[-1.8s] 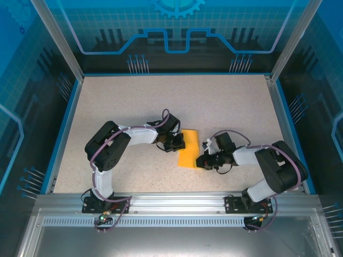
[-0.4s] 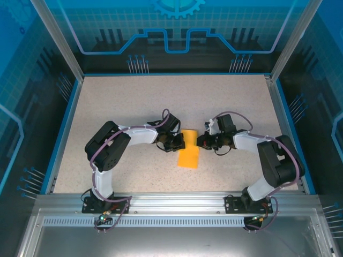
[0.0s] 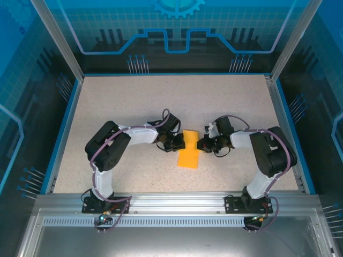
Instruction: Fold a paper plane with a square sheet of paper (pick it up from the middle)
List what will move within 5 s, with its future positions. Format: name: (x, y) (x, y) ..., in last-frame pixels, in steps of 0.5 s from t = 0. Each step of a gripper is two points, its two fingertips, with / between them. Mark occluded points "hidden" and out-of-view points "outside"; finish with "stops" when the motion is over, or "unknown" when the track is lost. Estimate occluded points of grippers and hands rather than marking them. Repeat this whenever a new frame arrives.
robot's right gripper: (196, 148)/(196, 148) (196, 145)/(196, 145) (197, 143)/(197, 143) (196, 138)/(196, 138) (196, 138)/(196, 138) (196, 135)/(196, 135) (196, 131)/(196, 131) (196, 132)/(196, 132) (198, 144)/(198, 144) (194, 163)/(195, 163) (193, 166)/(194, 166)

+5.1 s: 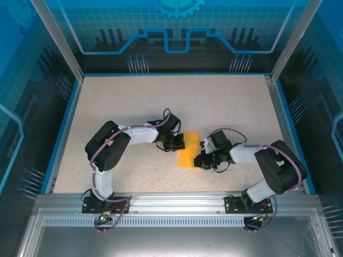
orange folded paper: (189, 150) (189, 150) (189, 150) (189, 150) (189, 149) (189, 149) (189, 149) (189, 149) (189, 149) (187, 145) (186, 141)
robot's left gripper: (183, 149)/(183, 149) (180, 143)/(185, 141) (176, 145)/(182, 142) (177, 148)/(183, 144) (178, 150)/(185, 147) (178, 153)/(185, 149) (178, 153)/(186, 150) (177, 153)/(185, 150) (178, 153)/(185, 150) (181, 151)/(186, 149) (184, 147)/(186, 146)
robot's right gripper: (193, 166)/(194, 166) (198, 150)/(202, 152) (195, 153)/(199, 155) (194, 154)/(198, 155) (194, 154)/(198, 155) (194, 154)/(198, 155) (194, 154)/(198, 155) (194, 154)/(198, 155) (194, 154)/(198, 155) (194, 154)/(198, 155) (198, 149)/(202, 151)

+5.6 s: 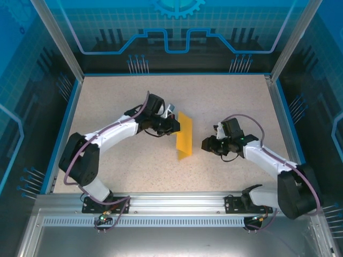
orange folded paper: (184, 135) (179, 142) (175, 146) (176, 146) (176, 146) (177, 145) (177, 145) (177, 146) stops
robot's left gripper: (181, 131)/(181, 131) (177, 134)/(177, 134) (175, 142)/(175, 142) (175, 142)/(176, 142) (175, 142)/(175, 142) (175, 142)/(175, 142) (175, 143)/(175, 142) (171, 143)/(177, 141) (165, 140)/(175, 137) (163, 147)/(169, 144) (169, 152)/(171, 151)
robot's right gripper: (202, 147)/(206, 149) (204, 145)/(210, 147) (199, 141)/(207, 143) (169, 159)/(180, 153) (167, 161)/(177, 154) (171, 158)/(177, 155) (173, 155)/(174, 155) (176, 156)/(176, 156) (180, 155)/(180, 155) (183, 152)/(183, 152) (184, 151)/(184, 151)

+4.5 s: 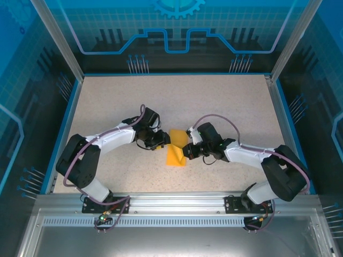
robot's left gripper: (163, 147)/(169, 144) (169, 152)/(171, 151) (170, 156)/(171, 156) (170, 158)/(172, 158) (170, 159)/(171, 159) stops

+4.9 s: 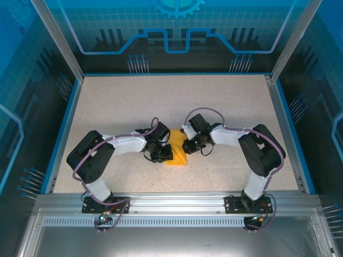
robot's left gripper: (169, 161)/(171, 160) (169, 159)/(172, 158) (173, 149)/(176, 147) (178, 148)/(181, 146) (177, 151)/(179, 150) stops
robot's right gripper: (184, 150)/(185, 150) (184, 150)/(185, 150) (184, 151)/(185, 150) (184, 150)/(185, 150) (184, 151)/(185, 150) (184, 150)/(185, 150) (185, 150)/(186, 150) (184, 146)/(188, 144) (180, 157)/(181, 157) (181, 160)/(182, 160) (181, 161)/(183, 161)

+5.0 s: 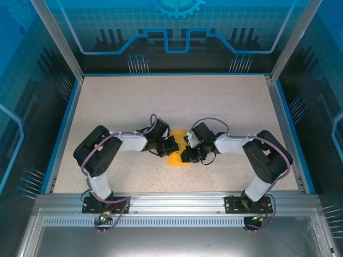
robot's left gripper: (177, 151)/(178, 151) (177, 151)/(178, 151) (178, 151)/(178, 151) (178, 151)/(178, 151) (178, 151)/(178, 151) (178, 151)/(178, 151) (178, 150)/(179, 149) (179, 151)/(180, 150) (177, 153)/(178, 152) (171, 147)/(172, 147) (167, 145)/(168, 144)
robot's right gripper: (181, 161)/(183, 161) (183, 162)/(184, 163) (184, 164)/(185, 164) (185, 164)/(185, 164) (189, 163)/(189, 163) (182, 159)/(183, 159) stops

